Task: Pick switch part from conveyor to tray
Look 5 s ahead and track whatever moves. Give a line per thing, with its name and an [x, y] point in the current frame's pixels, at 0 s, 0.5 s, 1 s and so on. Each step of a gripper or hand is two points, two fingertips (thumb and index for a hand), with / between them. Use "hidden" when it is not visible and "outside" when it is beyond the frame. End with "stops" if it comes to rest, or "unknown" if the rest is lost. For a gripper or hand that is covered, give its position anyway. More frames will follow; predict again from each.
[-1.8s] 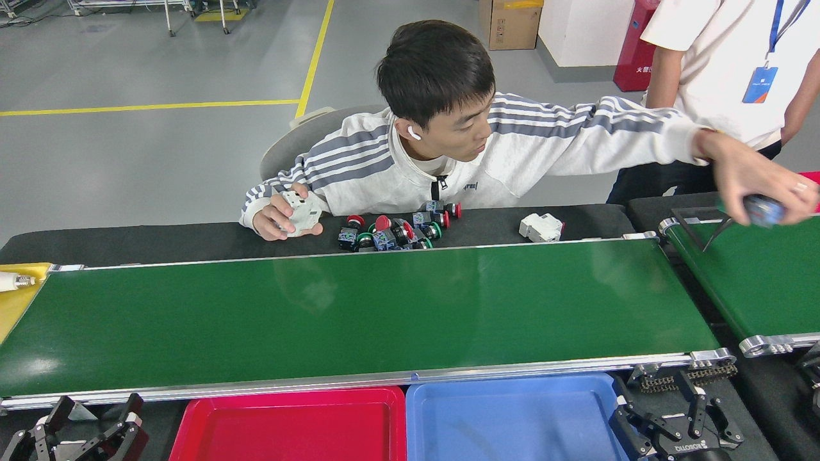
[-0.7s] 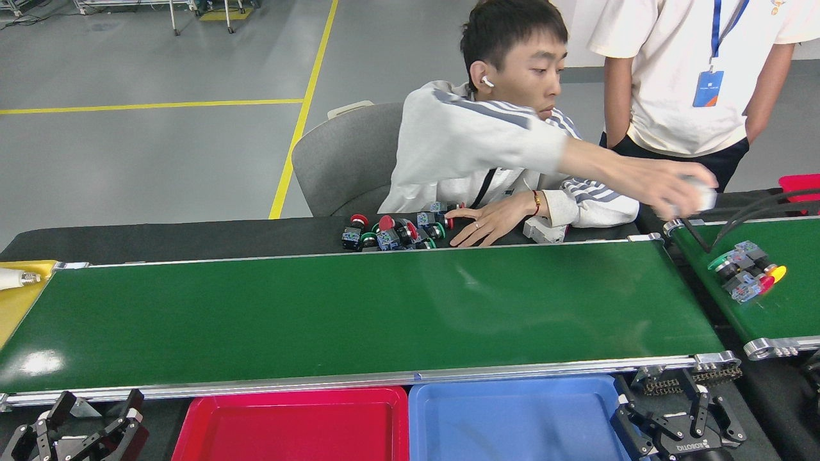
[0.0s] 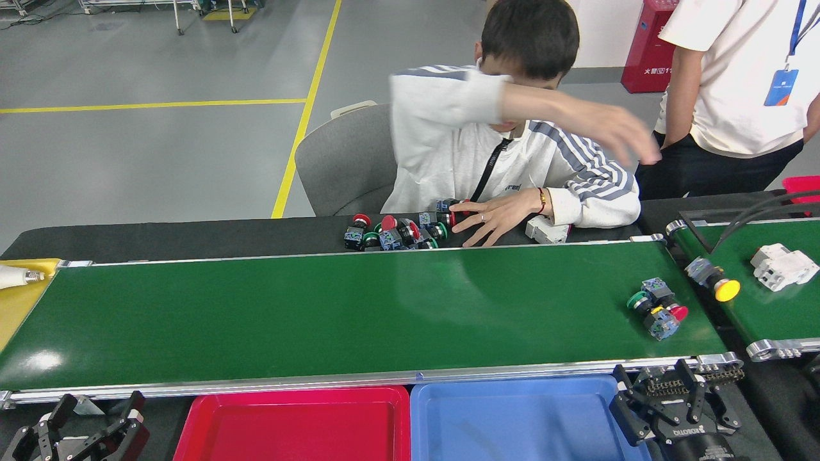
green push-button switch: [652, 316] [625, 318] [598, 318] [579, 305] [557, 300] [518, 300] hidden hidden hidden hidden hidden
red push-button switch: [665, 298] [637, 300] [610, 300] [591, 292] [569, 286] [526, 282] [420, 387] [358, 448] stops
yellow push-button switch: [712, 279] [669, 289] [630, 293] [607, 285] [583, 275] [561, 277] [535, 278] [507, 280] [479, 280] [454, 280] [430, 281]
white circuit breaker: [783, 268] [754, 271] [728, 275] [691, 290] [668, 295] [640, 296] [614, 299] [586, 301] [556, 301] [530, 300] [504, 298]
red push-button switch: [447, 211] [442, 217] [438, 222] [438, 222] [433, 224] [574, 185] [711, 245] [772, 282] [724, 294] [671, 314] [636, 322]
red switch with yellow collar: [356, 232] [357, 233] [357, 233] [442, 175] [425, 220] [577, 178] [723, 232] [790, 264] [744, 272] [695, 294] [664, 304]
green switch with yellow collar: [433, 227] [434, 230] [434, 233] [434, 233] [433, 236] [574, 197] [719, 257] [791, 291] [763, 283] [719, 292] [685, 301]
red mushroom-button switch: [389, 233] [390, 233] [391, 233] [393, 233] [395, 233] [396, 233] [398, 233] [405, 236] [419, 232] [606, 207] [765, 251]
red mushroom-button switch: [409, 232] [409, 232] [410, 232] [411, 232] [413, 232] [414, 232] [416, 233] [422, 235] [432, 235] [617, 210] [781, 239]
green mushroom-button switch: [372, 238] [372, 239] [373, 239] [377, 236] hidden hidden hidden hidden hidden hidden [433, 245]
red mushroom-button switch: hidden hidden hidden hidden hidden [377, 234] [379, 235] [381, 236] [382, 239] [384, 239] [395, 239]
hand on the left: [630, 161]/[657, 159] [484, 190]/[505, 185] [372, 209]/[387, 197] [388, 219]/[382, 237] [389, 224]/[386, 243] [387, 227]/[384, 246] [392, 228]/[388, 247] [404, 229]/[397, 247] [408, 230]/[400, 248] [409, 231]/[400, 248] [420, 228]/[413, 246]
hand on the right: [451, 207]/[454, 230] [471, 208]/[476, 220] outside [442, 163]/[443, 177] [424, 223]/[443, 242] [577, 181]/[590, 203] [682, 195]/[716, 207] [604, 214]/[639, 225] [419, 230]/[436, 244] [589, 219]/[631, 211] [756, 242]/[792, 227]
robot's left gripper: [81, 399]/[143, 399] [80, 399]/[142, 399] [82, 399]/[144, 399] [83, 399]/[145, 400] [83, 400]/[145, 400] [83, 400]/[145, 400] [84, 400]/[145, 400] [85, 401]/[146, 402] [85, 400]/[147, 401] [88, 400]/[149, 401] [97, 394]/[157, 396]
robot's right gripper: [677, 361]/[619, 367] [675, 331]/[620, 332] [632, 316]/[581, 319] [620, 299]/[570, 302] [564, 299]/[561, 299] [508, 305]/[508, 306] [390, 396]/[365, 454] [594, 403]/[545, 411] [603, 331]/[551, 334] [575, 304]/[525, 308] [508, 296]/[505, 296]

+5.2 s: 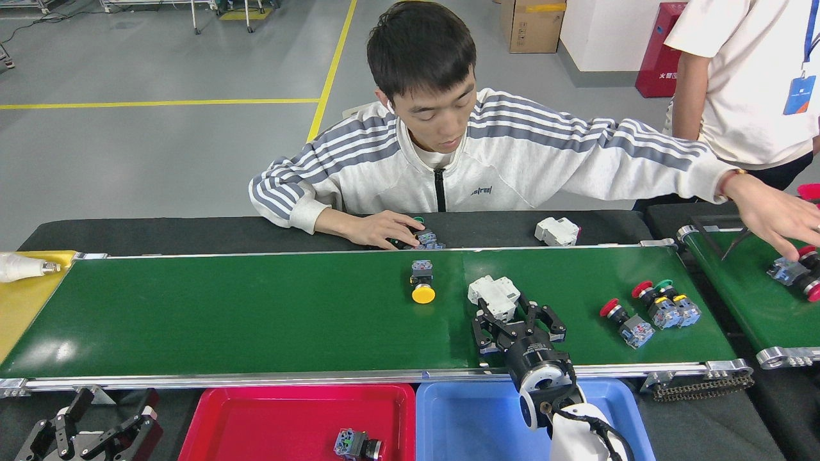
yellow push-button switch: [423, 282] [389, 283] [359, 283] [329, 284] [304, 280] [316, 287] [347, 400] [330, 410] [322, 408] stops
white circuit breaker: [495, 297] [542, 413] [555, 450] [554, 448] [549, 446] hidden [562, 449] [562, 449] [561, 449] [559, 449] hidden
red push-button switch: [627, 323] [590, 322] [559, 321] [527, 320] [492, 318] [467, 334] [405, 440] hidden hidden hidden hidden
red switch with yellow collar: [656, 305] [621, 304] [591, 302] [559, 301] [522, 300] [493, 303] [479, 307] [454, 308] [423, 310] [394, 310] [367, 311]
green switch with yellow collar: [678, 302] [643, 301] [612, 299] [579, 298] [542, 297] [514, 300] [500, 304] [476, 306] [445, 307] [415, 308] [388, 308]
red mushroom-button switch: [797, 278] [751, 276] [700, 282] [639, 294] [600, 292] [574, 294] [562, 300] [538, 303] [508, 303] [477, 302] [448, 297]
red mushroom-button switch: [815, 260] [774, 263] [734, 266] [692, 275] [648, 304] [620, 310] [609, 316] [585, 320] [553, 320] [519, 317] [480, 306]
green mushroom-button switch: [425, 237] [444, 239] [449, 237] [467, 232] [718, 200] [754, 257] [743, 271] [674, 286] [636, 290] [609, 291] [582, 292]
green mushroom-button switch: [433, 245] [459, 241] [466, 239] [479, 237] [739, 199] [783, 255] [774, 267] [743, 273] [677, 268] [640, 270] [614, 271]
white circuit breaker: [557, 232] [551, 230] [547, 229] [543, 228] [531, 227] [530, 227] [545, 229] [744, 212] [792, 254] [766, 265] [737, 271]
red mushroom-button switch: [400, 238] [414, 231] [413, 229] [413, 229] [406, 230] [406, 232] [417, 232] [421, 232] [420, 232] [438, 227] [496, 213]
green mushroom-button switch: hidden hidden [474, 242] [472, 243] [461, 243] [460, 243] [473, 244] [477, 245] [476, 245] [481, 238] [506, 219]
hand on the right: [794, 257]/[819, 243] [494, 236]/[520, 240] [433, 229]/[445, 244] [454, 226]/[472, 238] [699, 209]/[726, 210] [779, 215]/[817, 220] [560, 229]/[581, 238] [721, 226]/[758, 219] [628, 214]/[647, 223] [461, 221]/[468, 237] [488, 199]/[502, 216]
robot's left gripper: [97, 394]/[157, 396] [102, 393]/[162, 395] [291, 292]/[343, 309] [317, 281]/[364, 293] [308, 286]/[325, 288] [322, 296]/[327, 297] [330, 395]/[369, 441] [192, 381]/[248, 386] [218, 364]/[274, 374] [337, 325]/[386, 342] [341, 317]/[389, 334]
robot's right gripper: [501, 298]/[500, 298] [576, 395]/[532, 425] [618, 378]/[563, 383] [566, 341]/[514, 348] [499, 316]/[494, 317] [474, 337]/[473, 338] [419, 416]/outside [513, 366]/[467, 390] [622, 363]/[565, 361] [550, 322]/[499, 331] [489, 302]/[442, 315]

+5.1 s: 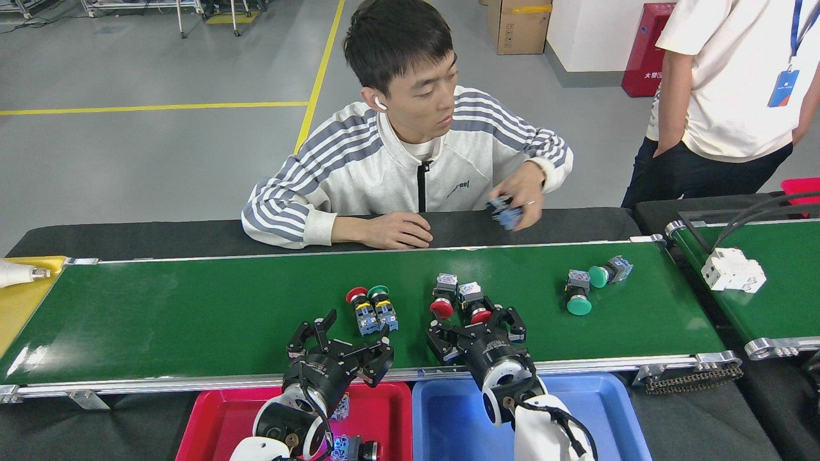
red switch with yellow collar: [363, 311] [342, 310] [322, 305] [325, 310] [301, 416] [294, 446] [295, 447] [296, 444] [290, 446] stops
green switch with yellow collar: [383, 309] [363, 309] [340, 306] [341, 317] [323, 439] [322, 443] [325, 441] [325, 439] [318, 442] stops
red mushroom-button switch: [443, 296] [431, 288] [397, 286] [379, 291] [351, 292] [328, 292] [305, 291] [278, 289] [241, 293] [233, 322] [266, 395]
red mushroom-button switch: [474, 305] [453, 304] [438, 324] [378, 424] [381, 408] [383, 407] [386, 406] [384, 405] stops
green mushroom-button switch: [578, 292] [558, 294] [524, 293] [506, 297] [479, 298] [455, 300] [432, 298] [402, 297] [365, 298] [336, 301] [313, 301]
green mushroom-button switch: [610, 271] [593, 274] [560, 273] [543, 276] [516, 278] [494, 279] [471, 279] [443, 279] [407, 278] [378, 280] [356, 281]
white circuit breaker: [733, 271] [708, 283] [675, 293] [659, 299] [633, 301] [611, 303] [587, 303] [558, 296] [524, 286] [495, 399] [493, 437]
red mushroom-button switch: [505, 211] [794, 251] [755, 273] [708, 286] [671, 289] [650, 293] [628, 295] [593, 281] [556, 274] [527, 275] [506, 278]
green mushroom-button switch: [510, 216] [801, 247] [780, 265] [757, 274] [712, 286] [705, 316] [682, 320] [650, 319] [611, 314] [580, 314] [558, 318]
hand on the left: [428, 227]/[430, 239] [440, 228]/[439, 241] [433, 228]/[432, 241] [433, 227]/[442, 241] stops
hand on the right: [492, 196]/[507, 213] [780, 251]/[808, 236] [547, 159]/[568, 149] [511, 207]/[526, 209] [501, 210]/[514, 211] [506, 210]/[519, 211] [511, 211]/[524, 213] [514, 210]/[528, 213] [502, 210]/[515, 211] stops
robot's left gripper: [341, 317]/[389, 334] [336, 311]/[383, 325] [322, 305]/[368, 314] [337, 320]/[343, 323] [284, 385]/[320, 428] [114, 387]/[171, 386] [181, 315]/[235, 323] [233, 293]/[281, 296] [229, 301]/[261, 299] [238, 309]/[239, 309] [250, 403]/[290, 439]
robot's right gripper: [484, 299]/[437, 312] [445, 300]/[444, 300] [429, 340]/[428, 341] [405, 385]/[367, 433] [608, 369]/[556, 372] [652, 342]/[595, 337] [625, 308]/[571, 304] [579, 290]/[551, 290] [534, 288]/[527, 289] [537, 388]/[495, 419] [632, 371]/[576, 370]

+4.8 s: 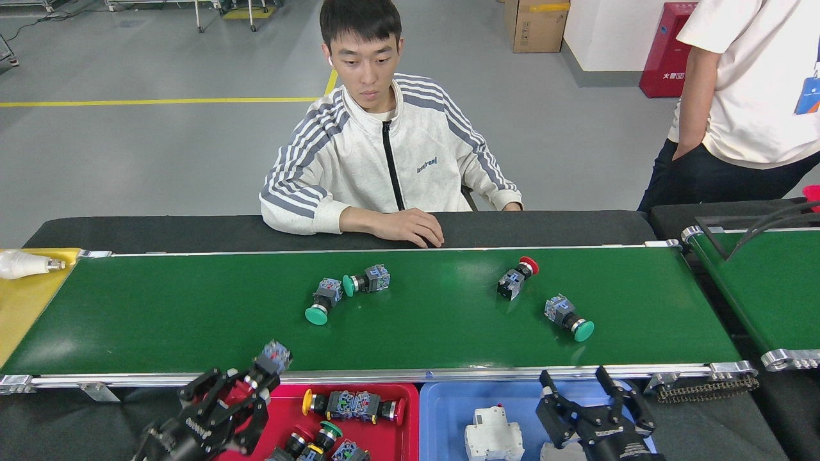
yellow push-button switch: [329, 403] [329, 403] [332, 402] [326, 403] [323, 403] [321, 406] [320, 408] [314, 410] [306, 414] [291, 418] [292, 417]
white circuit breaker: [568, 455] [568, 455] [570, 453] hidden [564, 447] [562, 450] [562, 451] [556, 448] [548, 444] [534, 439] [536, 439]
green switch with yellow collar: [319, 443] [323, 448] [325, 447] [321, 447] [315, 446] [313, 449] [313, 457] [308, 458] hidden hidden hidden
red mushroom-button switch: [265, 365] [266, 438] [258, 447] [254, 451] [251, 451] [250, 454] [251, 456] [245, 457] [237, 460] hidden [228, 460]
red mushroom-button switch: [379, 408] [379, 408] [382, 407] [376, 407] [373, 406] [372, 409] [372, 411] [365, 412] [357, 414] [343, 416] [345, 415]
green mushroom-button switch: [324, 301] [298, 302] [271, 301] [238, 303] [209, 309] [261, 354] [300, 435] [297, 442] [290, 443] [276, 448] [277, 447]
green mushroom-button switch: [366, 280] [341, 282] [316, 281] [283, 283] [251, 286] [263, 289] [232, 291] [199, 294] [154, 303] [101, 318] [94, 311]
white circuit breaker: [493, 437] [493, 437] [494, 435] [491, 434] [488, 430] [487, 434] [487, 435] [481, 433] [473, 432] [459, 428] [460, 428]
red mushroom-button switch: [516, 278] [491, 279] [465, 279] [433, 278] [401, 279] [375, 281] [346, 283] [314, 285] [270, 292] [223, 303] [198, 304]
green mushroom-button switch: [569, 318] [541, 319] [512, 318] [474, 319] [364, 432] [365, 437] [364, 439] [358, 440] [351, 442] [338, 444] [339, 443]
hand on the left: [434, 227]/[443, 242] [434, 227]/[443, 242] [437, 227]/[446, 242] [431, 227]/[439, 242] [425, 228]/[433, 242] [425, 228]/[433, 242] [424, 228]/[432, 242] [417, 228]/[424, 242] [404, 229]/[411, 243] [385, 231]/[393, 245] [386, 231]/[393, 245]
hand on the right: [505, 209]/[518, 211] [505, 209]/[518, 211] [507, 210]/[520, 211] [500, 209]/[513, 210] [495, 209]/[507, 210] [494, 207]/[507, 209] [493, 207]/[506, 209] [485, 207]/[497, 209] [471, 206]/[484, 207] [451, 205]/[464, 207] [451, 205]/[464, 206]
robot's left gripper: [245, 376]/[284, 406] [182, 391]/[233, 404] [202, 325]/[252, 338] [213, 316]/[258, 326] [223, 317]/[228, 318] [251, 385]/[287, 414] [190, 404]/[240, 424] [136, 357]/[192, 356] [132, 316]/[185, 309] [90, 326]/[127, 315] [110, 309]/[114, 308]
robot's right gripper: [605, 371]/[552, 376] [607, 342]/[552, 347] [518, 308]/[506, 311] [463, 325]/[461, 326] [383, 372]/[349, 427] [620, 356]/[567, 365] [676, 372]/[618, 376] [678, 363]/[618, 367] [667, 360]/[609, 366] [635, 342]/[580, 354] [631, 341]/[576, 354]

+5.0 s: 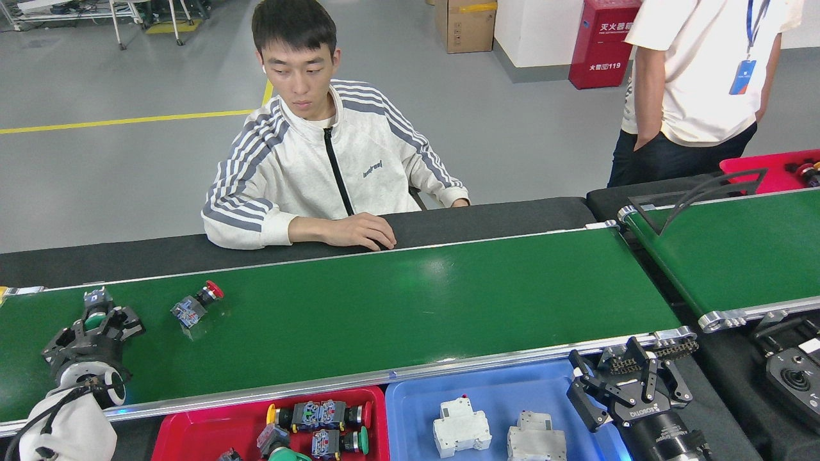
yellow push-button switch: [293, 416] [317, 408] [321, 407] [316, 408] [294, 416] [265, 430] [246, 439] [252, 438] [291, 421] [333, 404] [338, 403]
white circuit breaker: [537, 439] [558, 448] [562, 449] [558, 447] [537, 440] [508, 431] [491, 424] [497, 426] [534, 440] [575, 456] [580, 460]
red mushroom-button switch: [228, 460] hidden [242, 458] [238, 459] hidden hidden hidden hidden hidden [254, 455] [257, 453]
red mushroom-button switch: [346, 415] [367, 410] [372, 409] [368, 411] [346, 415] [316, 425] [299, 432] [305, 432] [342, 420] [384, 409] [389, 408]
green mushroom-button switch: [278, 447] [303, 441] [311, 442] [309, 444] [287, 449] [258, 456] [241, 460] [247, 460] [283, 450] [325, 438] [330, 437]
green mushroom-button switch: [96, 309] [239, 406] [277, 423] [275, 424] [253, 433] [224, 449] [206, 458] [212, 457] [249, 440] [293, 418] [298, 416]
white circuit breaker: [461, 428] [483, 433] [487, 434] [483, 432] [462, 428] [434, 426] [418, 424] [424, 425] [459, 429] [499, 438] [504, 439]
red mushroom-button switch: [197, 303] [202, 292] [179, 290] [146, 294] [80, 317] [20, 350] hidden hidden [199, 241] [331, 237] [445, 235]
green mushroom-button switch: [340, 443] [360, 438] [364, 438] [361, 439] [341, 443] [314, 452] [299, 457] [303, 457] [337, 447] [376, 437] [381, 437]
hand on the left: [387, 230]/[395, 245] [417, 228]/[425, 244] [423, 228]/[430, 243] [419, 228]/[426, 243] [390, 230]/[398, 245] [349, 235]/[357, 249] [322, 239]/[331, 254] [179, 183]/[186, 197] [201, 222]/[193, 240] [341, 235]/[323, 241] [427, 231]/[431, 243]
hand on the right: [452, 205]/[465, 206] [485, 207]/[498, 209] [491, 207]/[504, 209] [487, 207]/[499, 209] [457, 206]/[470, 207] [414, 206]/[427, 207] [386, 206]/[397, 207] [392, 206]/[405, 207] [441, 206]/[454, 207] [466, 210]/[480, 212] [406, 215]/[410, 226]
robot's left gripper: [116, 307]/[120, 306] [233, 389]/[274, 422] [168, 370]/[219, 384] [117, 338]/[169, 341] [69, 313]/[125, 308] outside/[32, 357] outside outside [138, 302]/[168, 306] [150, 373]/[202, 379] [119, 377]/[178, 380]
robot's right gripper: [632, 341]/[577, 354] [664, 342]/[607, 352] [662, 342]/[605, 352] [661, 333]/[604, 343] [646, 319]/[590, 332] [603, 301]/[551, 323] [571, 303]/[524, 332] [570, 301]/[524, 331] [670, 321]/[615, 338] [719, 371]/[657, 374] [717, 381]/[654, 381]

